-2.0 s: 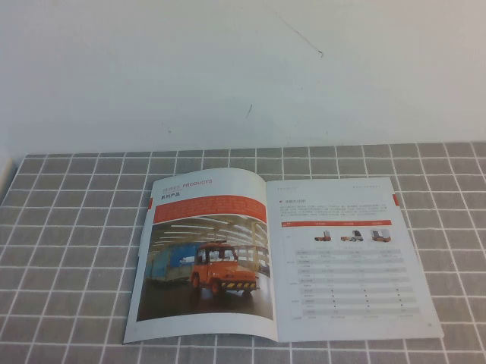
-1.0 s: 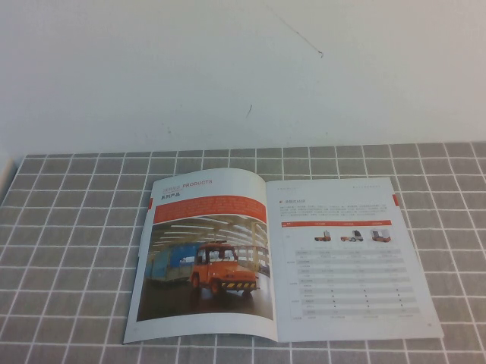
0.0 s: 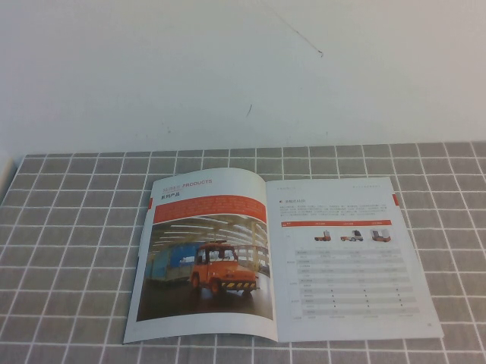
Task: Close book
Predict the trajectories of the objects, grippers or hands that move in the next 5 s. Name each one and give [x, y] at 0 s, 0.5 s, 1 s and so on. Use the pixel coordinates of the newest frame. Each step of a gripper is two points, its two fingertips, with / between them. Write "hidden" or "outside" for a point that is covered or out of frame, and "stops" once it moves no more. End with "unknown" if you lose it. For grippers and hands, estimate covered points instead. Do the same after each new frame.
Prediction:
white vehicle catalog book: [278, 256] [278, 256] [278, 256] [278, 256] [277, 256] [277, 255] [277, 254] [292, 250] [284, 247] [278, 252] [275, 253]
left gripper: outside outside outside outside outside [147, 257]/[135, 273] [155, 256]/[143, 272] [184, 249]/[173, 265] [230, 196]/[223, 215] [212, 197]/[195, 211] [184, 228]/[168, 242]

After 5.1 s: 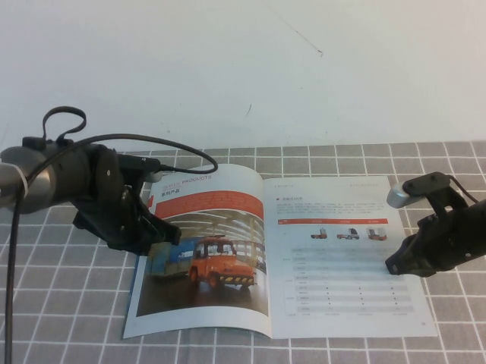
white vehicle catalog book: [275, 253] [283, 252] [292, 250] [327, 246] [347, 249] [352, 260] stops
left gripper: [179, 235]/[164, 249] [186, 233]/[170, 250] [194, 231]/[176, 252] [255, 181]/[250, 190] [266, 141]/[266, 146] [203, 96]/[194, 111] [118, 78]/[101, 130] [62, 89]/[53, 174] outside [36, 259]/[43, 362] [31, 265]/[43, 361]
right gripper: [387, 262]/[392, 273] [386, 264]/[391, 274] [385, 265]/[390, 275] [386, 265]/[391, 275] [412, 243]/[418, 254] [428, 225]/[437, 237] [394, 253]/[403, 266] [397, 250]/[408, 262] [414, 233]/[424, 243] outside outside

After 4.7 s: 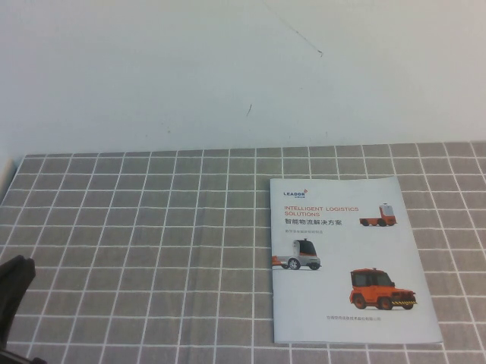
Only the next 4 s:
left gripper: [31, 265]/[43, 362] [31, 265]/[43, 361] [28, 266]/[39, 362] [30, 317]/[39, 362] outside outside outside outside outside

